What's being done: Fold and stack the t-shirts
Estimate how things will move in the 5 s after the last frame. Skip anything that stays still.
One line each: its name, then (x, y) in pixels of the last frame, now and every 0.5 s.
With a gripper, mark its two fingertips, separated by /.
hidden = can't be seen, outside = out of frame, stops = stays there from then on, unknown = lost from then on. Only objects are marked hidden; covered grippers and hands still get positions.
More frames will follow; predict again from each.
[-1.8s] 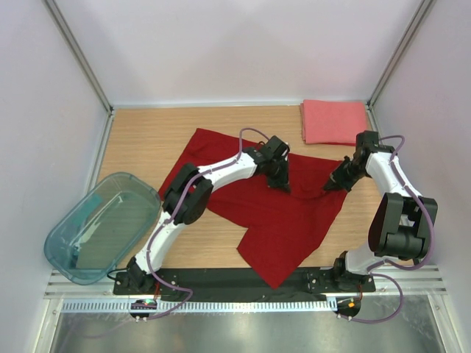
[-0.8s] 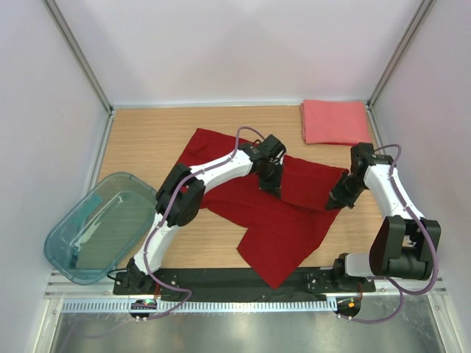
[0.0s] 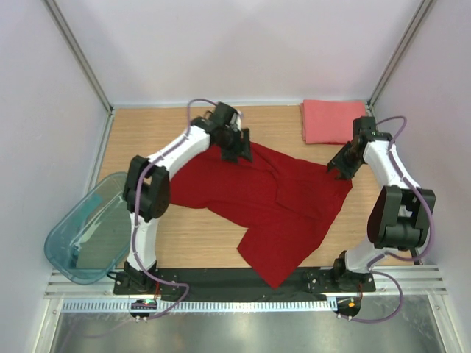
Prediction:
dark red t-shirt: (261, 197) (261, 197) (261, 197) (261, 197) (261, 197) (261, 197) (261, 196) (261, 196) (261, 196) (261, 191) (261, 184)
robot's left gripper: (239, 163)/(252, 161) (209, 139)/(219, 134) (182, 146)/(194, 141) (186, 150)/(196, 144) (193, 150)/(197, 147) (194, 136)/(194, 136) (182, 143)/(182, 143) (178, 147)/(186, 142) (197, 125)/(199, 124) (198, 135)/(202, 133) (194, 129)/(202, 122)
robot's right gripper: (329, 173)/(336, 179) (343, 169)/(350, 175) (339, 170)/(346, 177) (338, 170)/(346, 177) (338, 172)/(344, 178) (341, 174)/(341, 174) (342, 176)/(342, 176) (342, 177)/(342, 177) (341, 175)/(341, 175) (338, 169)/(339, 169) (335, 151)/(339, 154)

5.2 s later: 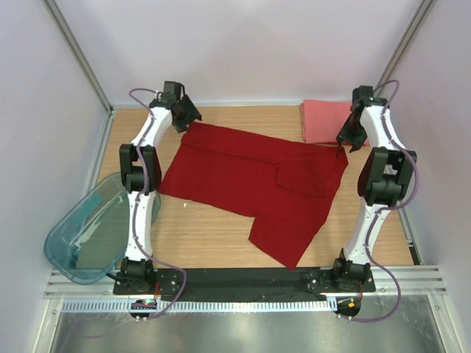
robot's left gripper: (189, 128)/(200, 119) (180, 137)/(194, 130) (179, 173)/(193, 167) (181, 186)/(194, 179) (181, 185)/(195, 179) (179, 182)/(193, 176) (168, 181)/(181, 174) (168, 181)/(181, 175) (167, 182)/(180, 176) (163, 184)/(176, 178) (156, 184)/(167, 180)
robot's right gripper: (342, 147)/(351, 151) (294, 206)/(304, 207) (287, 267)/(297, 265) (288, 256)/(299, 256) (296, 252)/(307, 253) (296, 251)/(296, 251) (303, 243)/(303, 243) (298, 247)/(305, 249) (295, 251)/(302, 254) (299, 250)/(299, 250) (300, 246)/(300, 246)

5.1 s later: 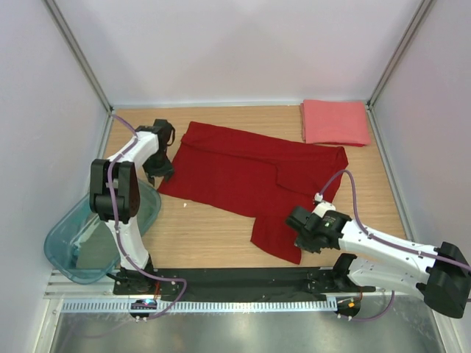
dark red t-shirt: (261, 182) (261, 182) (261, 180) (260, 175) (260, 168) (260, 166) stops
robot's left gripper: (154, 185)/(165, 181) (156, 192)/(165, 189) (160, 190)/(160, 190) (158, 181)/(158, 181) (166, 159)/(166, 159) (174, 152)/(174, 152) (177, 148)/(177, 148) (178, 149)/(178, 149) (181, 148)/(181, 148) stops
robot's right gripper: (301, 246)/(301, 246) (303, 244)/(303, 244) (308, 239)/(308, 239) (317, 217)/(317, 217) (327, 203)/(327, 203) (327, 186)/(327, 186) (325, 179)/(325, 179) (329, 174)/(329, 174) stops

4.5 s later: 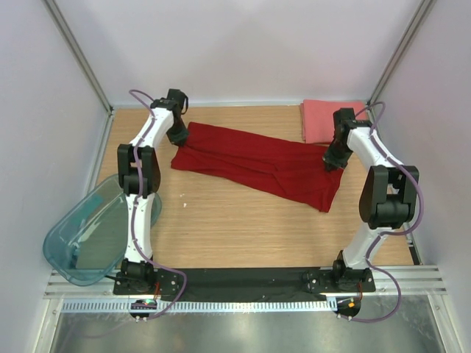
robot's left gripper: (181, 146)/(181, 146) (181, 146)/(181, 146) (180, 143)/(180, 143) (177, 145)/(183, 142) (169, 138)/(179, 133) (197, 153)/(206, 150) (198, 164)/(206, 161) stops
robot's right gripper: (329, 170)/(329, 170) (328, 171)/(328, 171) (329, 171)/(329, 171) (327, 172)/(327, 172) (328, 155)/(339, 159) (284, 175)/(289, 175) (279, 185)/(287, 185) (284, 193)/(291, 192) (289, 189)/(289, 189) (289, 174)/(289, 174) (292, 151)/(292, 151)

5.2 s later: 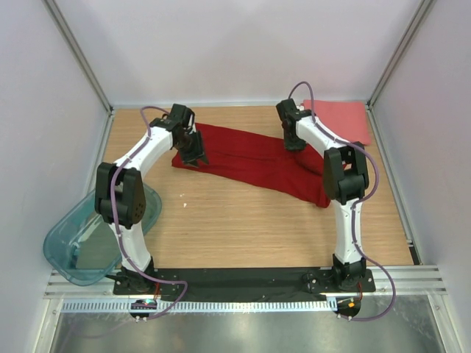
robot's left gripper: (200, 166)/(207, 163) (199, 163)/(207, 160) (200, 165)/(208, 163) (200, 171)/(208, 168) (200, 170)/(208, 167) (200, 171)/(208, 168) (198, 172)/(206, 169) (183, 159)/(194, 153) (177, 164)/(187, 158) (176, 166)/(186, 161) (172, 167)/(183, 161)
robot's right gripper: (293, 151)/(298, 151) (306, 156)/(313, 156) (320, 173)/(327, 174) (322, 174)/(331, 177) (324, 169)/(324, 169) (329, 164)/(329, 164) (330, 151)/(330, 151) (329, 149)/(337, 151) (316, 182)/(331, 187) (317, 197)/(330, 203) (316, 203)/(328, 208)

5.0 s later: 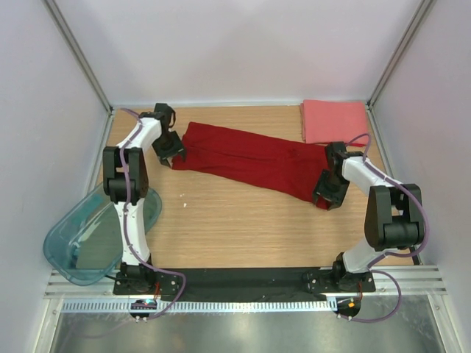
robot's left gripper: (172, 166)/(183, 161) (172, 166)/(182, 161) (177, 160)/(177, 160) (166, 167)/(177, 162) (182, 149)/(190, 144) (195, 156)/(202, 151) stops
robot's right gripper: (316, 203)/(329, 209) (319, 203)/(327, 206) (331, 209)/(331, 210) (328, 200)/(339, 203) (330, 183)/(341, 188) (323, 197)/(332, 201) (343, 199)/(343, 199) (328, 209)/(337, 212) (323, 216)/(329, 218) (327, 213)/(331, 215) (342, 211)/(342, 211)

